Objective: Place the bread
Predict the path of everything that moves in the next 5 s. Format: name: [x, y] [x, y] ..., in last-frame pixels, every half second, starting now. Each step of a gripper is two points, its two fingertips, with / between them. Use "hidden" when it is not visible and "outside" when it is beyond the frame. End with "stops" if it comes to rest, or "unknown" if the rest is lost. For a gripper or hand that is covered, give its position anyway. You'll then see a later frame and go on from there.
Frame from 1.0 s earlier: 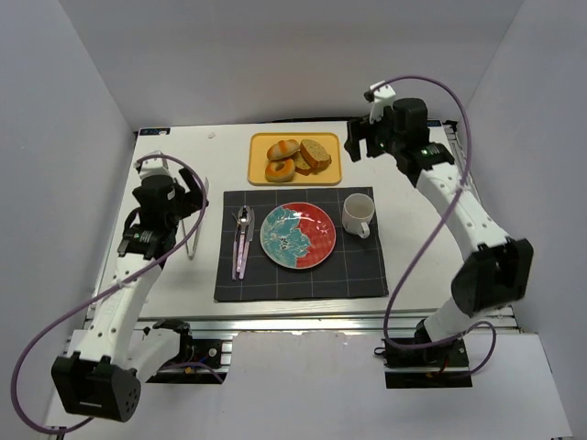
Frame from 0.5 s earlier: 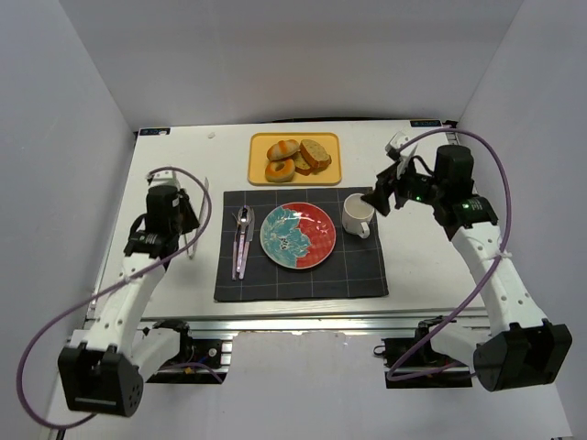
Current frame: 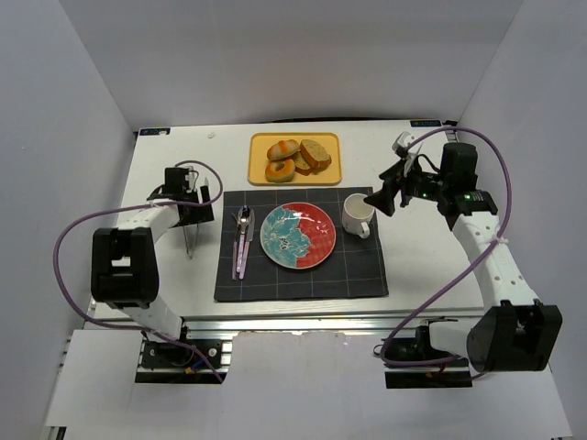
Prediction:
metal tongs: [193, 218] [193, 218] [193, 217] [241, 183] [268, 181] [274, 176] [273, 172] [273, 177] [276, 171] [278, 175] [277, 181]
robot's left gripper: [182, 223]/[207, 219] [183, 224]/[203, 221] [193, 223]/[197, 222] [237, 187]/[247, 185] [264, 187]/[275, 185] [269, 186]/[282, 186] [265, 183]/[279, 184] [267, 188]/[281, 190] [266, 182]/[280, 185] [269, 186]/[283, 191] [269, 190]/[278, 194]
robot's right gripper: [364, 198]/[378, 177] [365, 188]/[379, 169] [365, 185]/[379, 166] [366, 183]/[380, 165] [370, 185]/[384, 168] [374, 185]/[388, 169] [376, 184]/[390, 168] [378, 184]/[392, 168] stops

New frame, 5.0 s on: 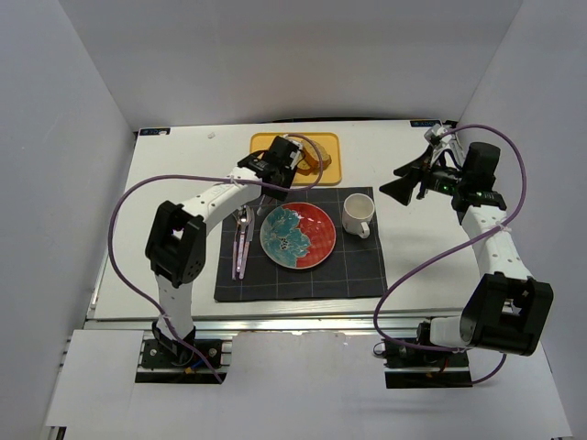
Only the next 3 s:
metal tongs: [277, 181] [279, 178] [267, 195] [277, 237] [271, 233] [229, 231] [191, 230]
ring-shaped bagel: hidden hidden [285, 181] [299, 221] [303, 226] stops
robot's left gripper: [268, 190]/[279, 194] [271, 188]/[277, 190] [267, 197]/[272, 199] [272, 240]/[280, 244] [265, 231]/[279, 236] [190, 216]/[204, 214] [179, 236]/[199, 231]
robot's right gripper: [380, 187]/[393, 172] [381, 187]/[394, 172] [380, 188]/[393, 173] [380, 189]/[392, 174] [380, 192]/[391, 176] [365, 204]/[378, 184] [369, 194]/[389, 178]

